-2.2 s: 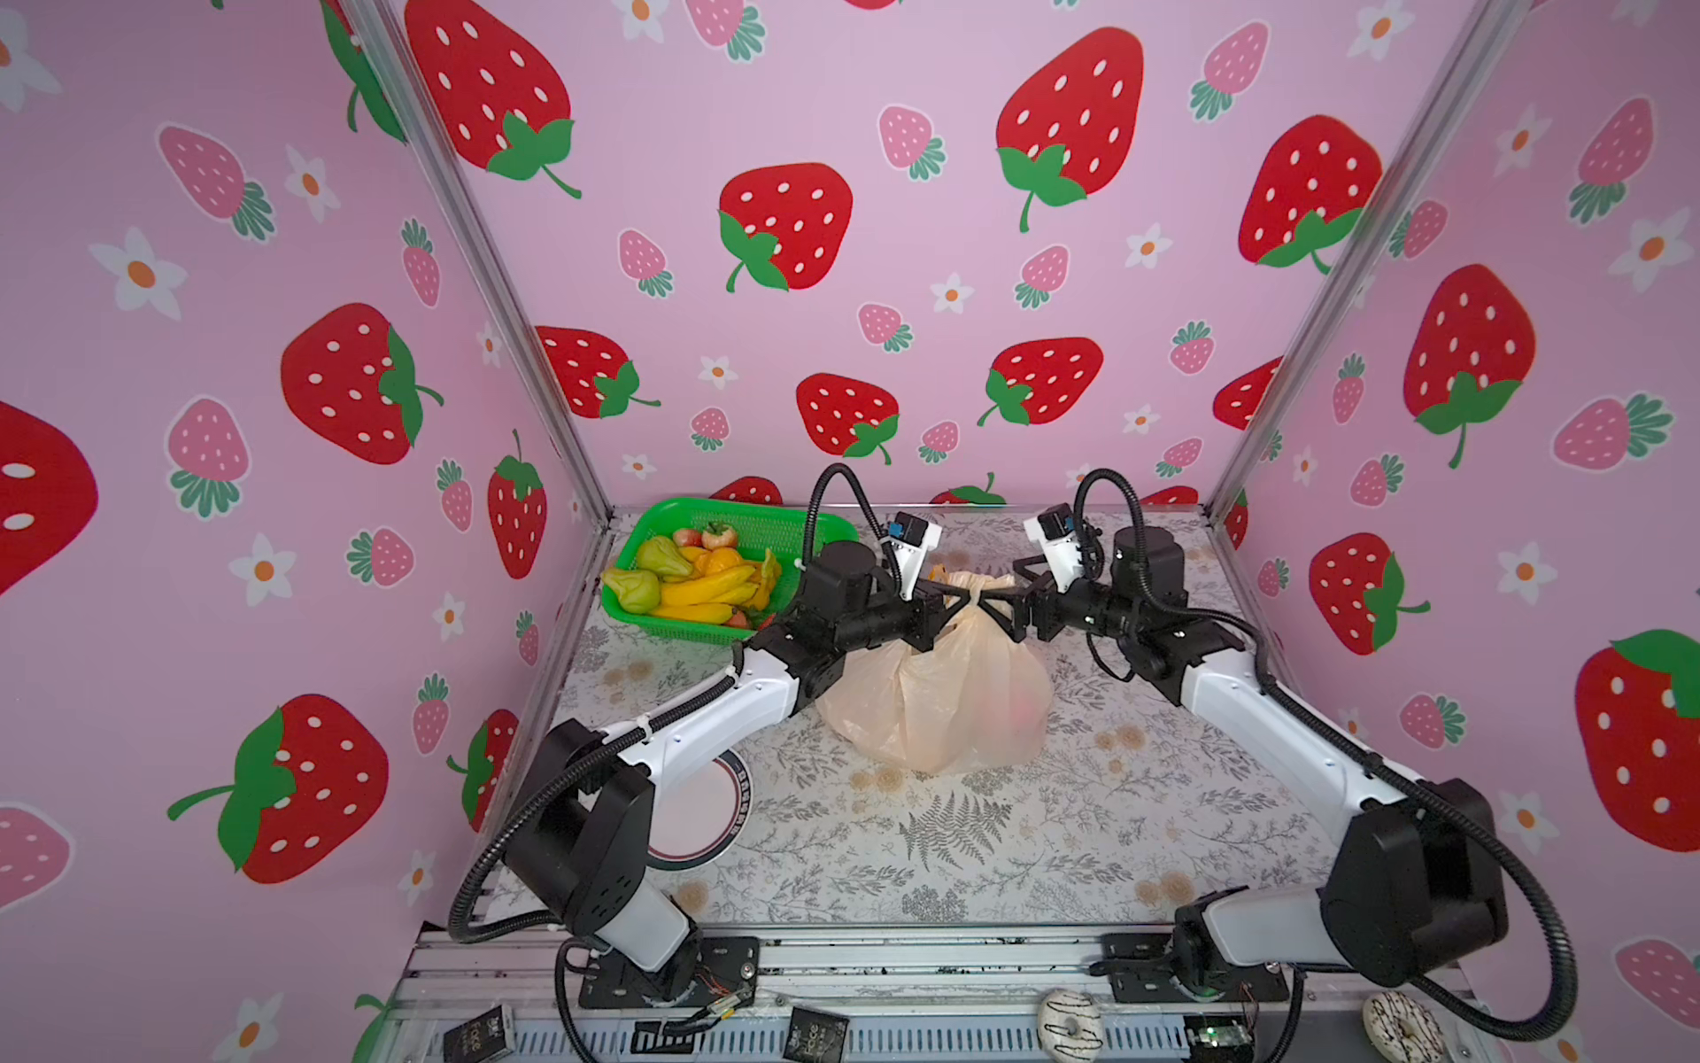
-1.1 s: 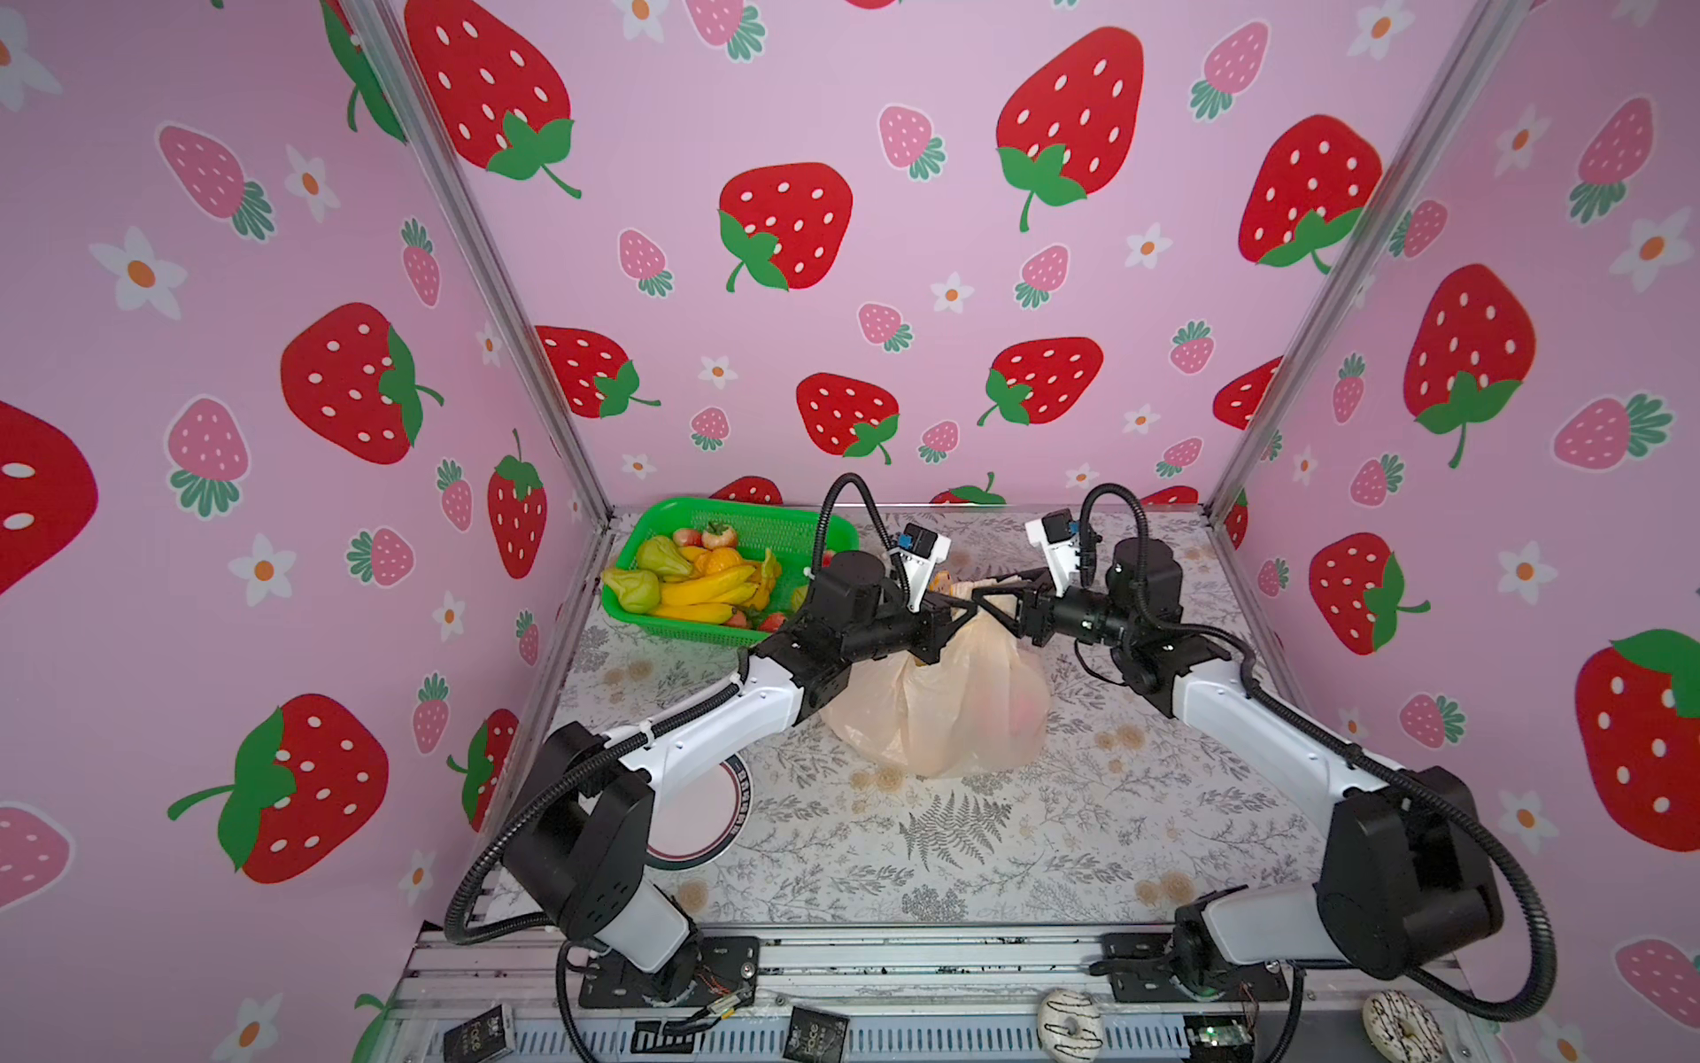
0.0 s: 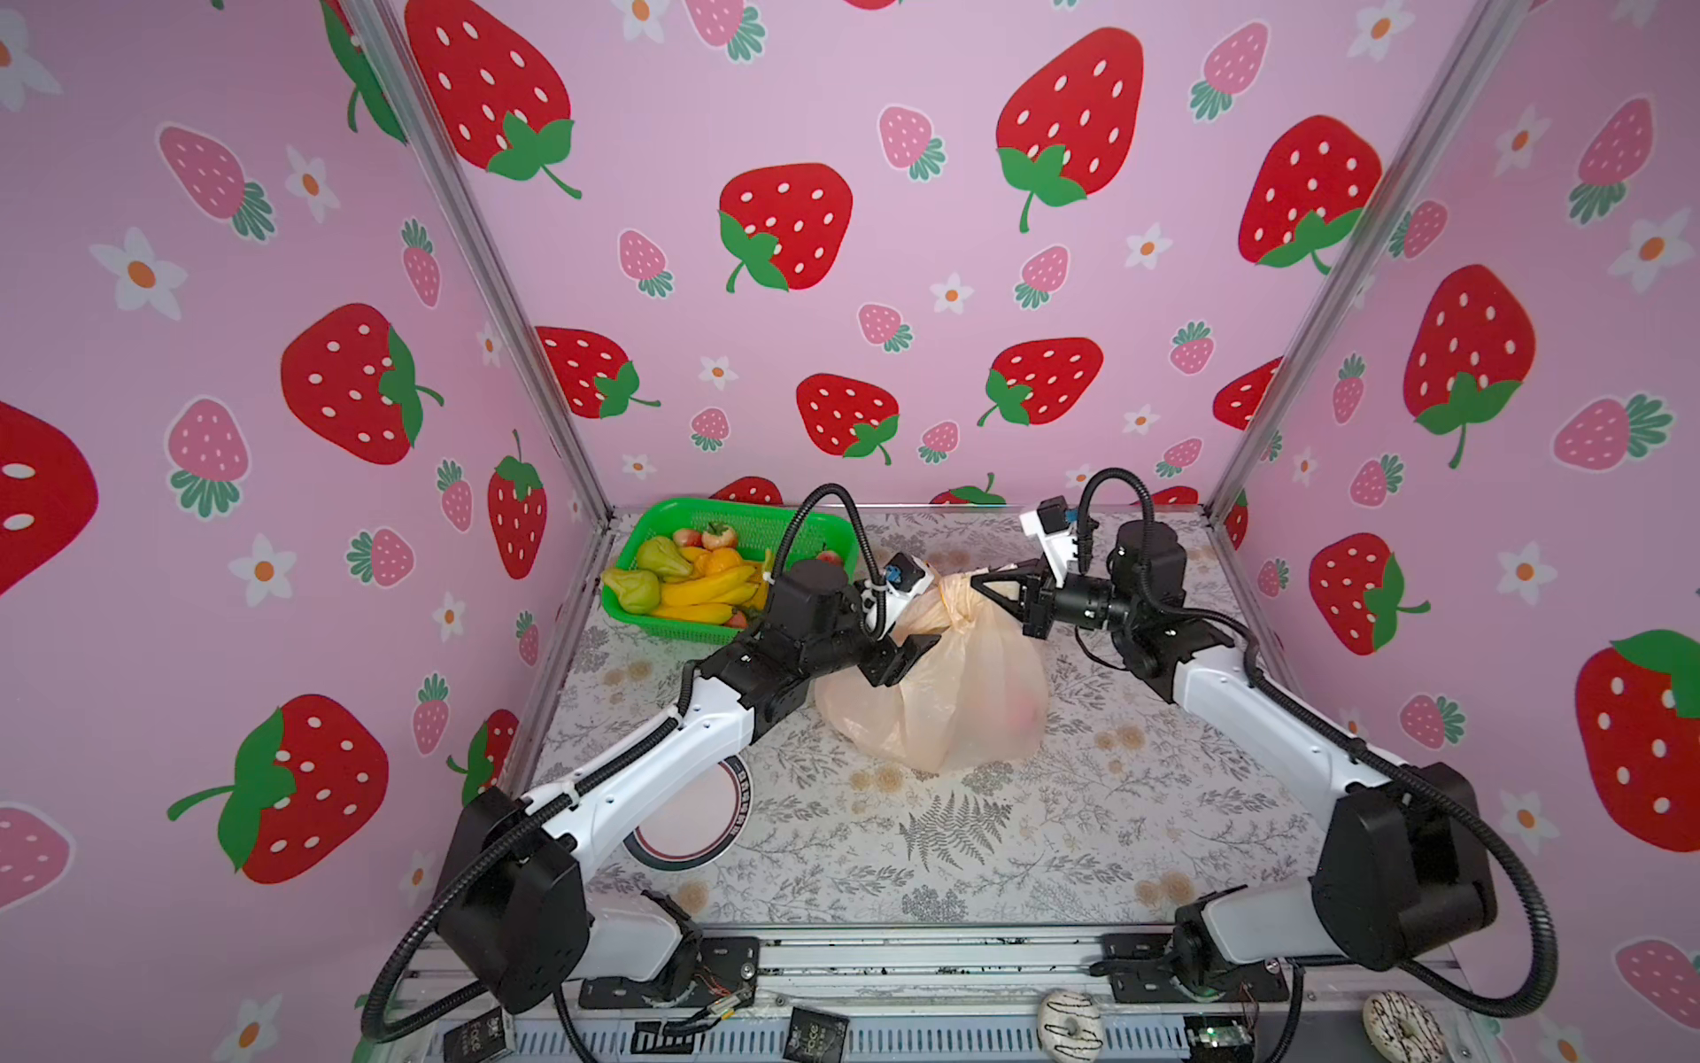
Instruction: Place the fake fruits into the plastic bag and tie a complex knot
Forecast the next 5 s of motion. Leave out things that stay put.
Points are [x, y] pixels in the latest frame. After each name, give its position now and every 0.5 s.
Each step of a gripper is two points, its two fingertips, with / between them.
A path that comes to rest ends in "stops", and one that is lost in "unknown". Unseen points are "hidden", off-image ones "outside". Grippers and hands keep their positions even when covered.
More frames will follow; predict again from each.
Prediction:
robot's left gripper: [907, 601]/[938, 639] [917, 584]/[943, 618] [928, 590]/[940, 606] [937, 589]/[938, 590] [935, 598]/[936, 598] [936, 593]/[936, 594] [938, 593]/[938, 593] [939, 594]/[940, 595] [935, 598]/[936, 599] [930, 580]/[947, 606] [938, 585]/[955, 619]

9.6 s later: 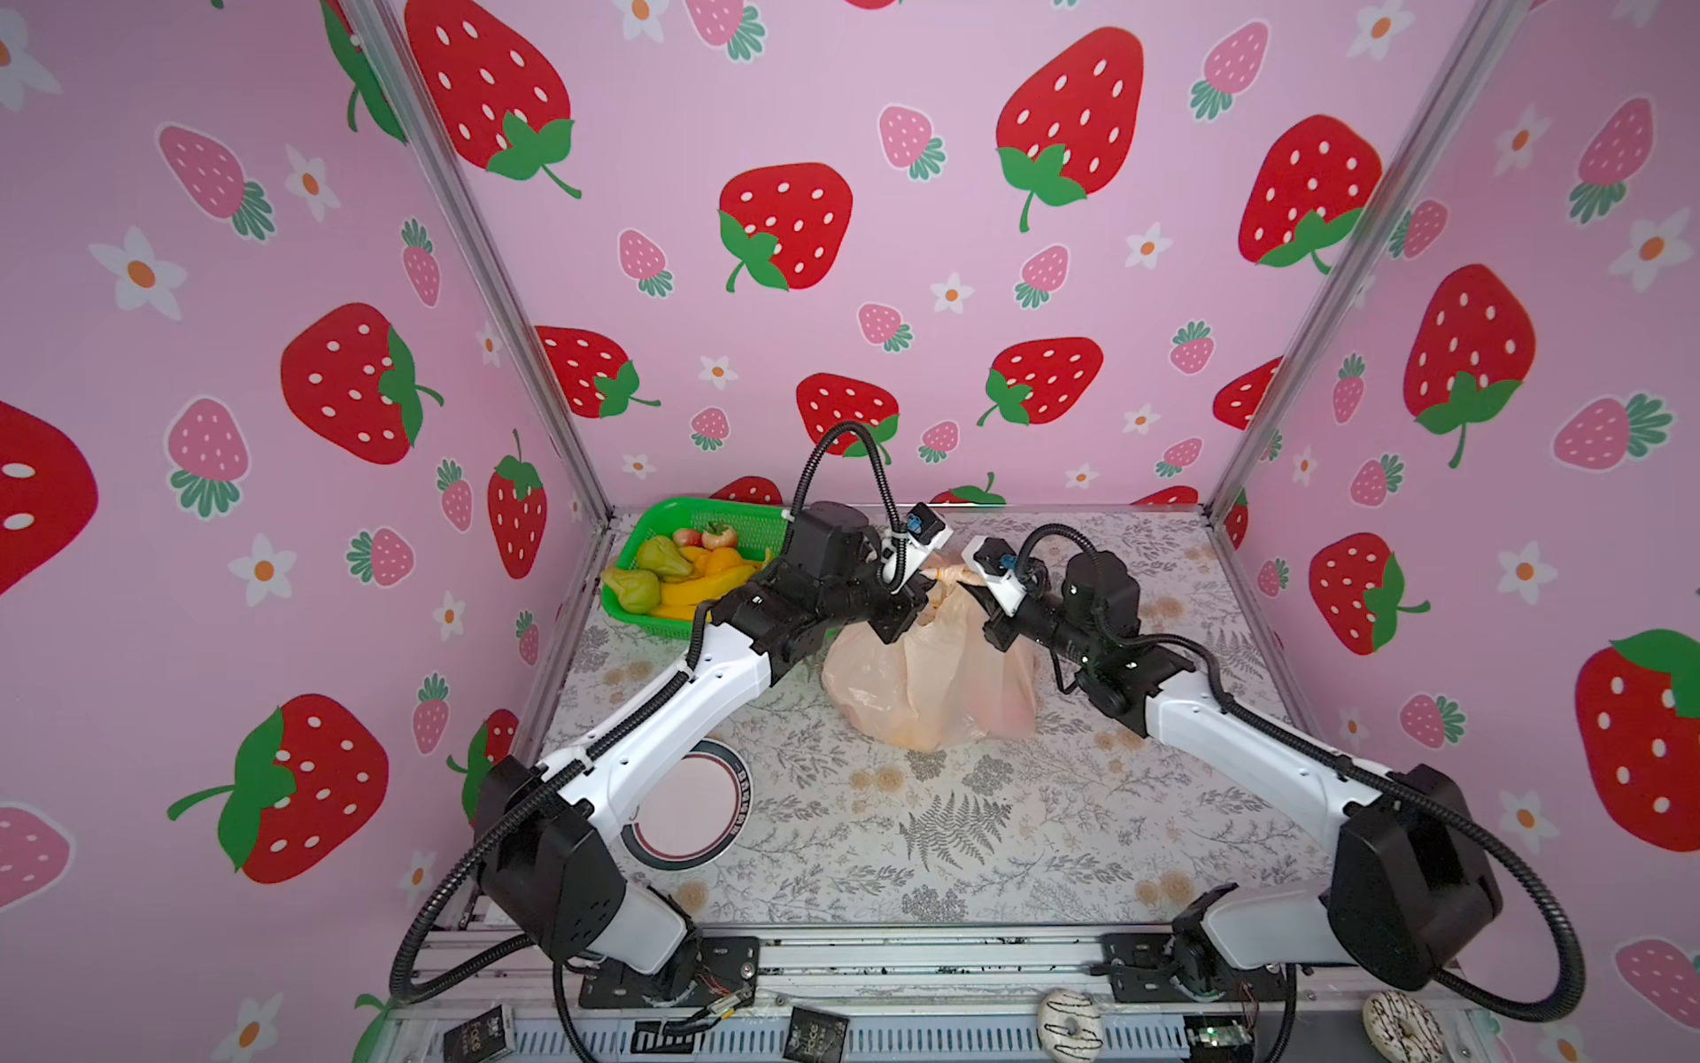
translucent peach plastic bag with fruit: [932, 667] [934, 666] [939, 664] [955, 680] [970, 720] stops
robot's left gripper: [934, 582]/[934, 583] [951, 597]/[952, 598] [982, 597]/[983, 597] [1027, 608]/[1031, 611] [1026, 615]/[1041, 628] [978, 616]/[1007, 656] [969, 635]/[980, 648] [1016, 658]/[1025, 669] [978, 645]/[997, 673] [959, 624]/[968, 638] [975, 629]/[982, 642]
robot's right gripper: [957, 571]/[958, 571] [951, 567]/[951, 567] [962, 559]/[962, 558] [979, 574]/[979, 574] [977, 592]/[977, 592] [980, 604]/[980, 603] [981, 604]/[981, 604] [984, 617]/[985, 617] stops

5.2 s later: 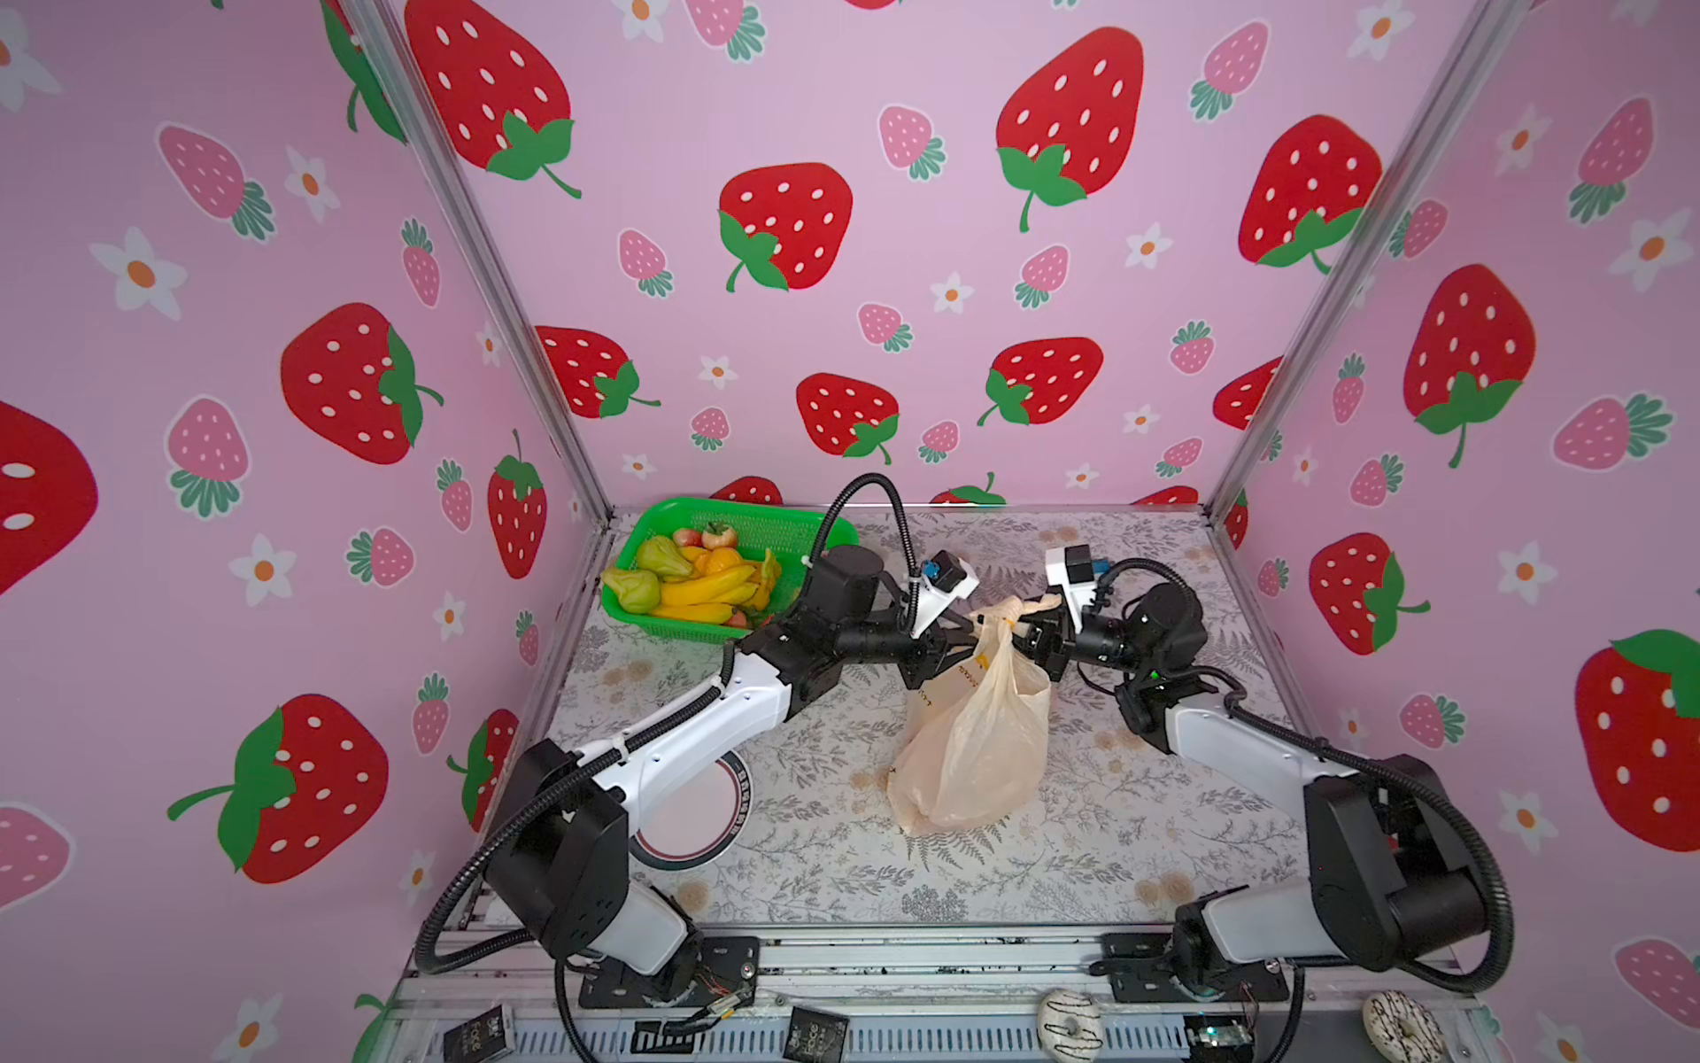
translucent peach plastic bag with fruit: [970, 731] [970, 731] [970, 731] [970, 731] [970, 731] [970, 730] [970, 728] [970, 728] [966, 718] [960, 704] [950, 702]
robot's left gripper: [976, 630]/[985, 647] [980, 624]/[991, 643] [981, 626]/[983, 631] [976, 629]/[976, 629] [972, 625]/[972, 626] [972, 625]/[972, 626] [972, 626]/[973, 627] [973, 626]/[973, 627] [944, 610]/[945, 610] [911, 599]/[912, 600] [853, 621]/[854, 621]
robot's right gripper: [977, 618]/[977, 617] [975, 618]/[975, 618] [975, 618]/[975, 618] [975, 617]/[976, 611] [988, 620]/[1001, 596] [1016, 613]/[1044, 589] [1019, 612]/[1038, 590] [1026, 605]/[1026, 604] [1041, 615]/[1041, 614] [1053, 621]/[1053, 621] [1054, 636]/[1054, 636]

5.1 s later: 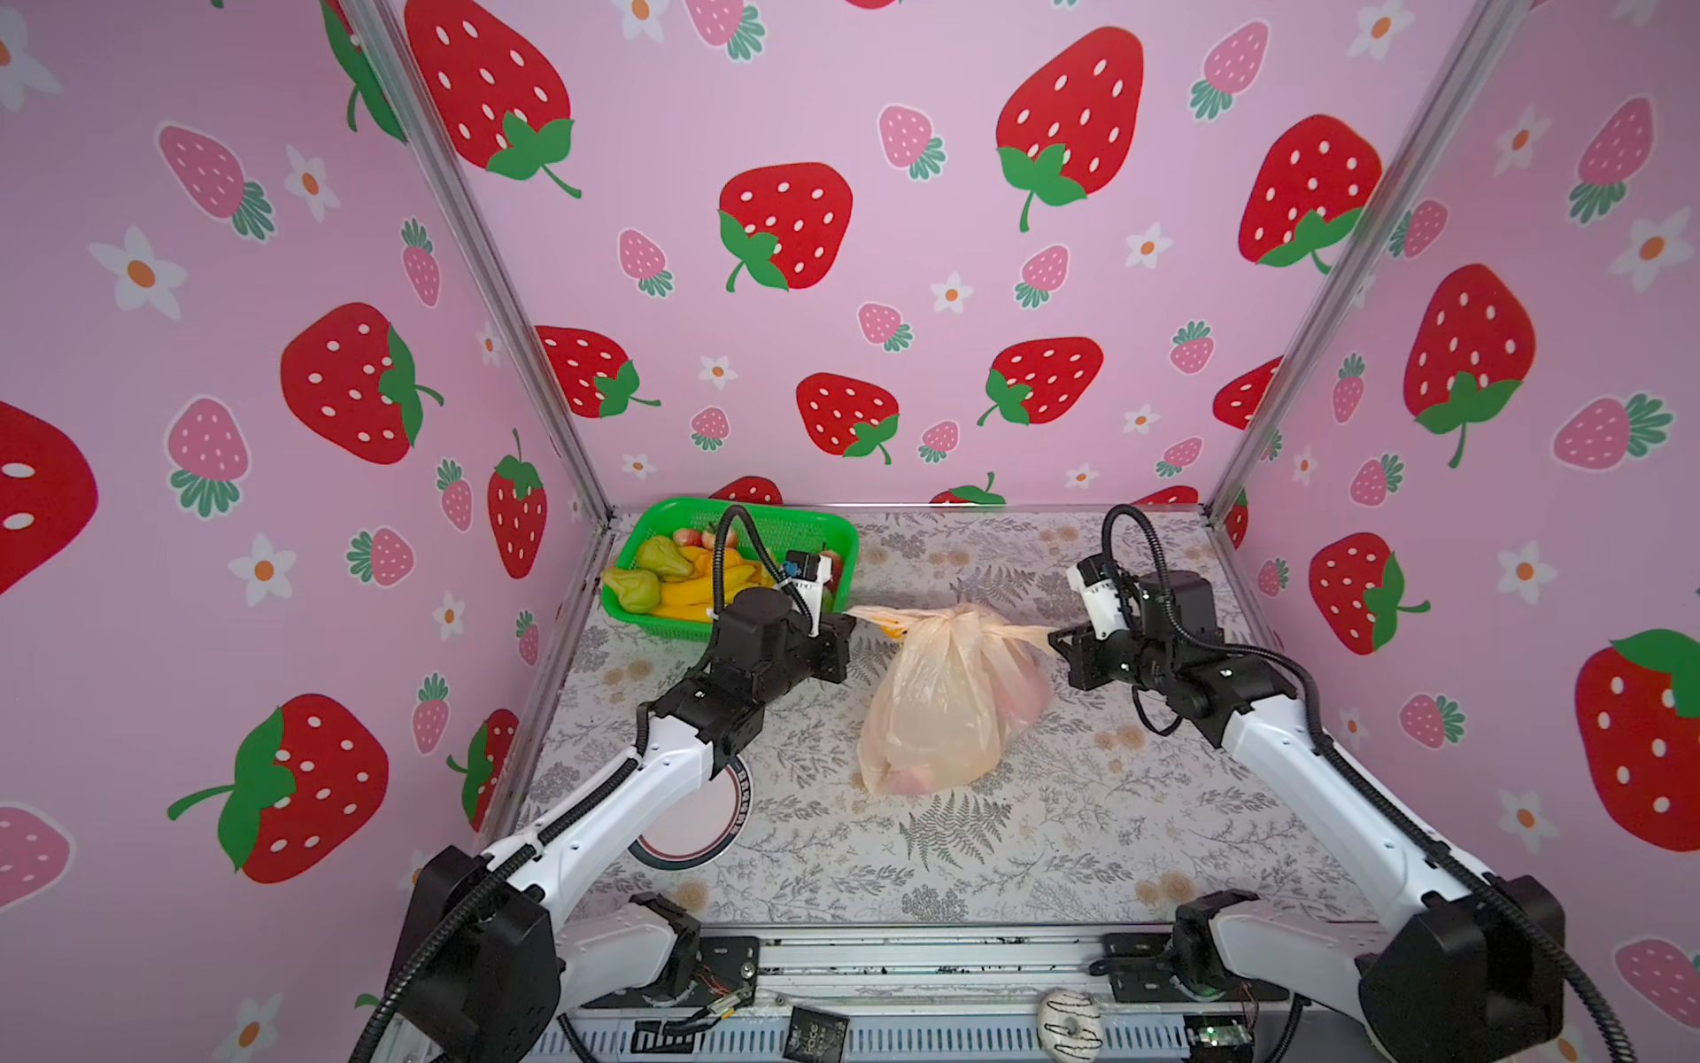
robot's left gripper: [850, 618]/[851, 618] [832, 643]/[833, 643] [826, 657]/[826, 657] [828, 656]/[829, 656] [803, 641]/[825, 643] [726, 629]/[760, 626] [659, 656]/[721, 640] [643, 671]/[710, 656] [670, 666]/[733, 659] stops
robot's right gripper: [1054, 637]/[1054, 637] [1064, 660]/[1064, 660] [1064, 669]/[1064, 669] [1066, 668]/[1067, 668] [1080, 628]/[1101, 626] [1123, 578]/[1160, 576] [1135, 576]/[1204, 585] [1129, 626]/[1197, 641] [1126, 636]/[1193, 646] stops

